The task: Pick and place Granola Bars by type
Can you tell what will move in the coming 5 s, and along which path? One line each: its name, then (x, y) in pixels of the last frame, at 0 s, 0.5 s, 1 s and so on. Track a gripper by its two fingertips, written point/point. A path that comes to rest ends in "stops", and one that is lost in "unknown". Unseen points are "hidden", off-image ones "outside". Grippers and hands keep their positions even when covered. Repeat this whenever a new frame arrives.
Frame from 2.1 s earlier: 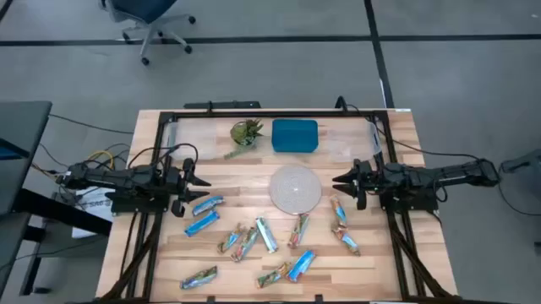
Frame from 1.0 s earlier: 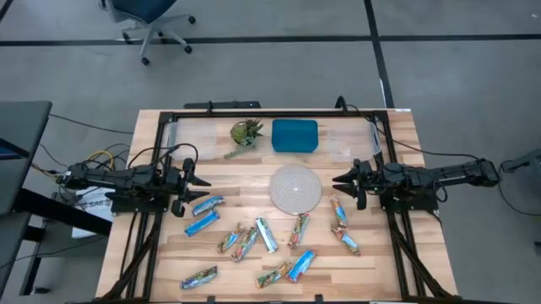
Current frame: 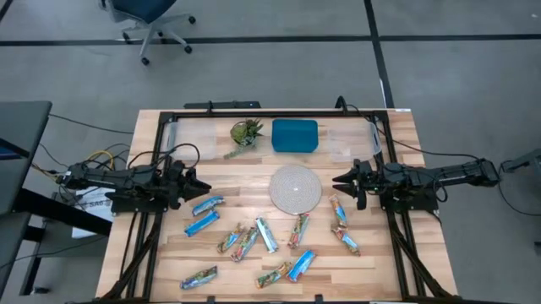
blue granola bar: (208, 204) (208, 204) (208, 204) (208, 204) (208, 204) (208, 204) (208, 204) (209, 204) (211, 197) (207, 165) (196, 140)
robot's left gripper: (211, 188)/(210, 192) (212, 186)/(210, 188) (212, 192)/(213, 195) (205, 192)/(208, 195) (203, 201)/(206, 205) (200, 201)/(205, 209) (203, 202)/(207, 211) (205, 204)/(207, 209) (210, 201)/(212, 204) (211, 168)/(213, 170) (194, 142)/(198, 144)

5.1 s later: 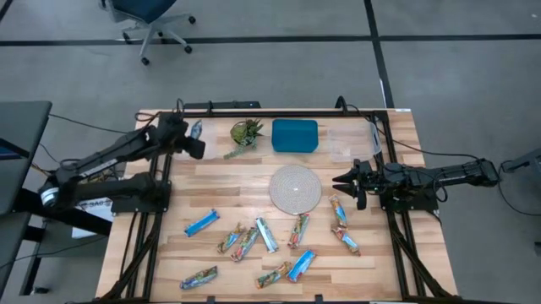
blue granola bar: (194, 136) (201, 135) (205, 137) (205, 143) stops
robot's left gripper: (194, 139)/(197, 140) (200, 137)/(204, 138) (201, 135)/(207, 136) (204, 137)/(210, 139) (200, 180)/(203, 185) (195, 204)/(196, 209) (197, 211)/(199, 219) (203, 213)/(207, 223) (203, 215)/(207, 225) (204, 218)/(207, 224) (210, 219)/(211, 221)

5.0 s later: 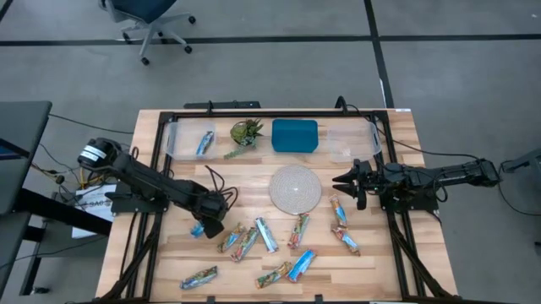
bright blue granola bar: (205, 222) (215, 199) (210, 165) (200, 149) (190, 137) (192, 139) (191, 142) stops
robot's left gripper: (210, 219)/(211, 221) (218, 197)/(220, 198) (211, 159)/(213, 160) (198, 135)/(200, 136) (191, 131)/(193, 132) (192, 133)/(194, 134) (189, 132)/(196, 135) (199, 153)/(203, 156) (199, 198)/(202, 203) (199, 233)/(200, 239) (197, 254)/(197, 261)

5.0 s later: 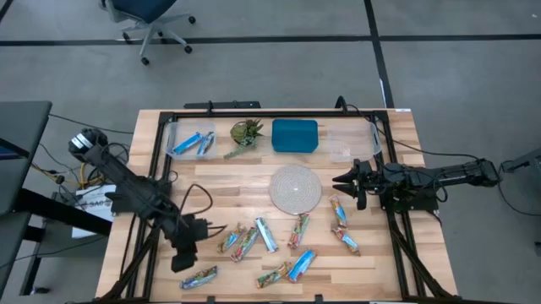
blue and green granola bar: (199, 278) (199, 278) (199, 278) (199, 278) (199, 278) (199, 278) (199, 278) (200, 280) (206, 266) (209, 221) (200, 154)
robot's left gripper: (197, 254)/(197, 261) (199, 264)/(200, 272) (196, 283)/(196, 291) (202, 286)/(201, 297) (204, 289)/(202, 299) (196, 273)/(198, 282) (197, 277)/(198, 287) (197, 280)/(198, 285) (203, 275)/(203, 276) (214, 222)/(215, 223) (204, 156)/(205, 156)

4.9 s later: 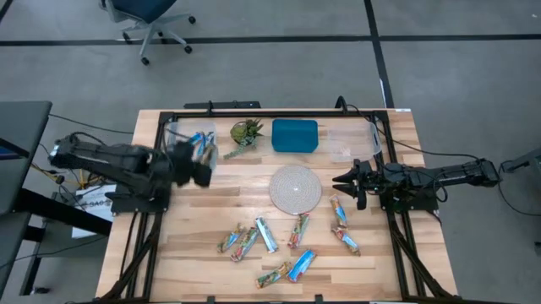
blue and green granola bar: (204, 161) (190, 132) (192, 134) (195, 144) stops
robot's left gripper: (208, 166)/(209, 166) (190, 132)/(191, 132) (186, 128)/(188, 128) (182, 130)/(189, 130) (203, 140)/(209, 142) (215, 172)/(218, 177) (223, 206)/(224, 213) (224, 227)/(227, 234) (228, 234)/(232, 246) (230, 229)/(235, 240) (230, 234)/(235, 244)

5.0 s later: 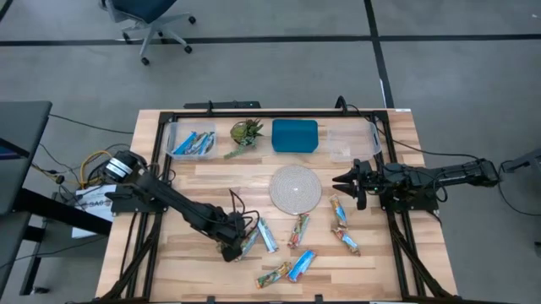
orange and blue granola bar: (231, 238) (231, 238) (231, 237) (232, 236) (231, 237) (231, 237) (231, 237) (230, 235) (233, 233) (250, 211) (274, 163)
robot's left gripper: (230, 234)/(235, 244) (230, 234)/(234, 243) (231, 235)/(233, 240) (236, 233)/(239, 238) (234, 234)/(236, 239) (234, 234)/(237, 242) (233, 234)/(237, 242) (232, 236)/(234, 241) (234, 236)/(234, 238) (251, 212)/(252, 213) (279, 164)/(279, 165)

